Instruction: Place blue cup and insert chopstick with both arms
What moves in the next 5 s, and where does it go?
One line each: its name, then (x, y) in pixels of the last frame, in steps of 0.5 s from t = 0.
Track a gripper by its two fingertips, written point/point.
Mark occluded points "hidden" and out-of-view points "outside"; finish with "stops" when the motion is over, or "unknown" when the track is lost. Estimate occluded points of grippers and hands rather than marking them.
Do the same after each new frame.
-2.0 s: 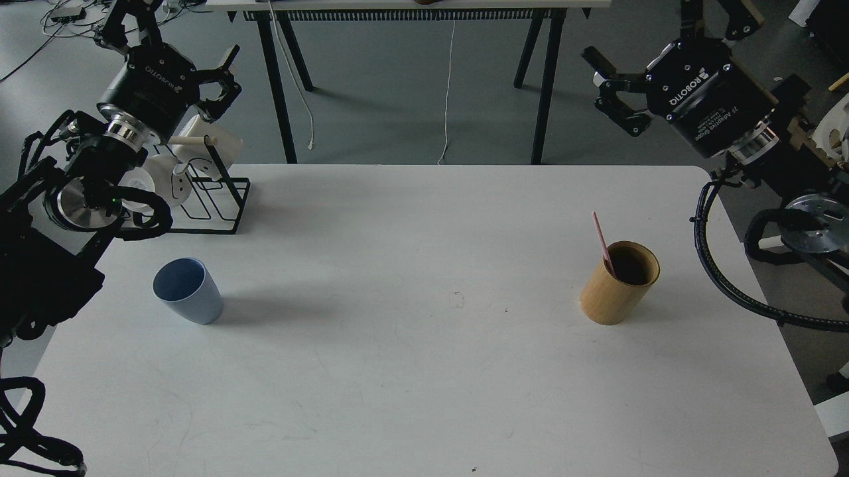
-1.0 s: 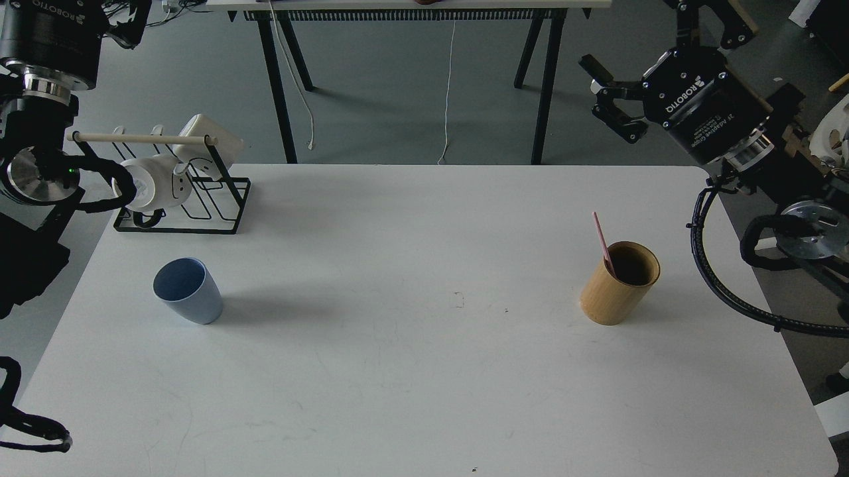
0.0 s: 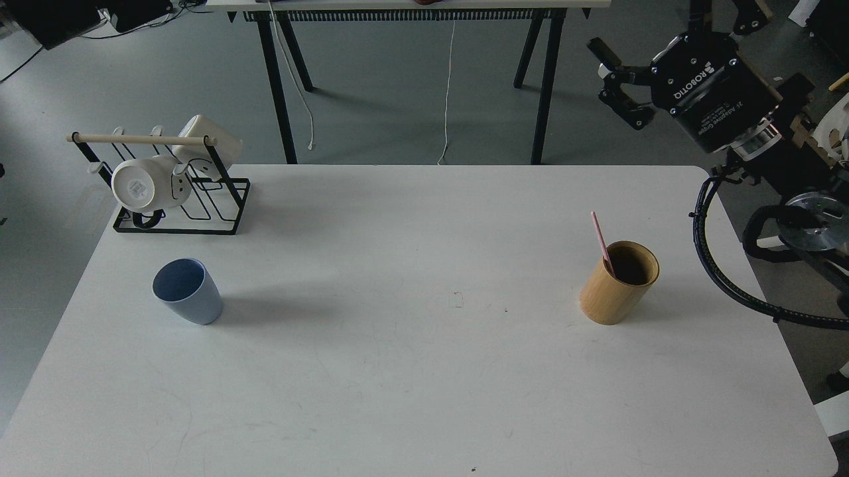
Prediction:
blue cup: (188, 291) (188, 291) (188, 291) (188, 291) (188, 291) (188, 291) (185, 287) (215, 263) (394, 254) (445, 286) (441, 288)
robot's left gripper: outside (143, 127)/(98, 131) (107, 236)/(53, 226) (141, 263)/(92, 252) (168, 278)/(124, 267) (165, 281)/(133, 274) (156, 275)/(155, 274) (176, 249)/(174, 248) (390, 230)/(388, 229) (439, 270)/(437, 268) (429, 265)/(425, 260)
robot's right gripper: outside/(598, 33) outside/(609, 32) outside/(616, 34) outside/(618, 46) outside/(617, 54) outside/(618, 63) (684, 0)/(618, 67) (684, 5)/(619, 71) outside/(687, 29) outside/(692, 38) outside/(694, 44)

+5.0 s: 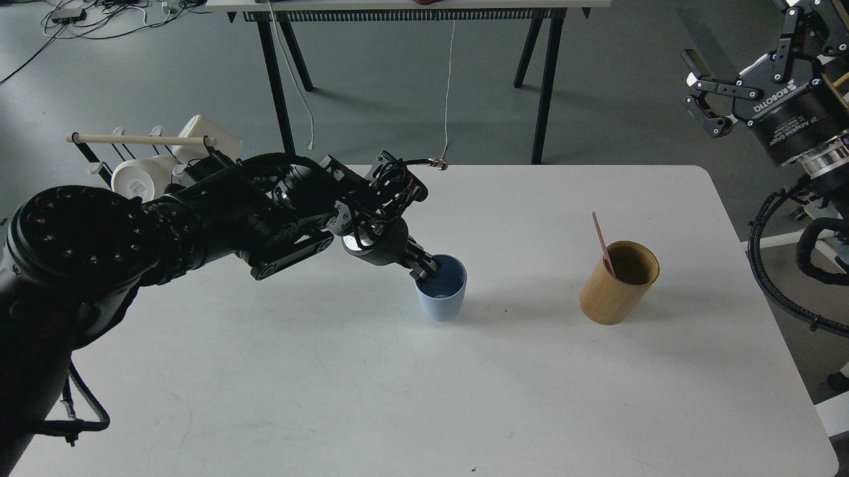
robot's left gripper: (430, 266)/(425, 260) (444, 272)/(426, 254) (465, 199)/(427, 200) (428, 87)/(417, 127) (416, 105)/(407, 145) (422, 109)/(414, 149) (421, 115)/(413, 155) stops
robot's right gripper: outside/(693, 45) outside/(693, 46) outside outside (729, 118)/(771, 108) (645, 235)/(683, 214) (614, 235)/(650, 214) (578, 239)/(607, 221) (576, 238)/(595, 224) (581, 238)/(594, 228) (587, 234)/(594, 229)

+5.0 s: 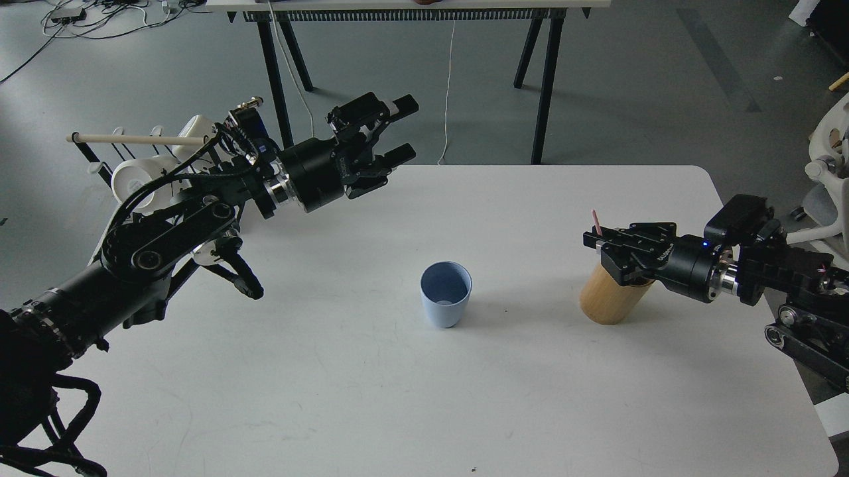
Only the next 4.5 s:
pink chopstick: (609, 260) (608, 258) (616, 237) (617, 179) (578, 147) (530, 186) (482, 224) (459, 265) (474, 281) (474, 281)
robot's left gripper: (419, 114)/(413, 156) (418, 115)/(412, 157) (418, 115)/(413, 157) (403, 122)/(399, 164) (372, 133)/(374, 177) (368, 139)/(371, 183) (368, 138)/(371, 182) (370, 138)/(372, 183) (343, 110)/(355, 158) (295, 63)/(320, 115)
robot's right gripper: (587, 234)/(594, 229) (594, 229)/(597, 227) (615, 200)/(617, 198) (632, 129)/(633, 128) (538, 124)/(539, 123) (489, 178)/(490, 177) (478, 189)/(480, 187) (450, 224)/(482, 196) (510, 76)/(532, 82) outside/(579, 40)

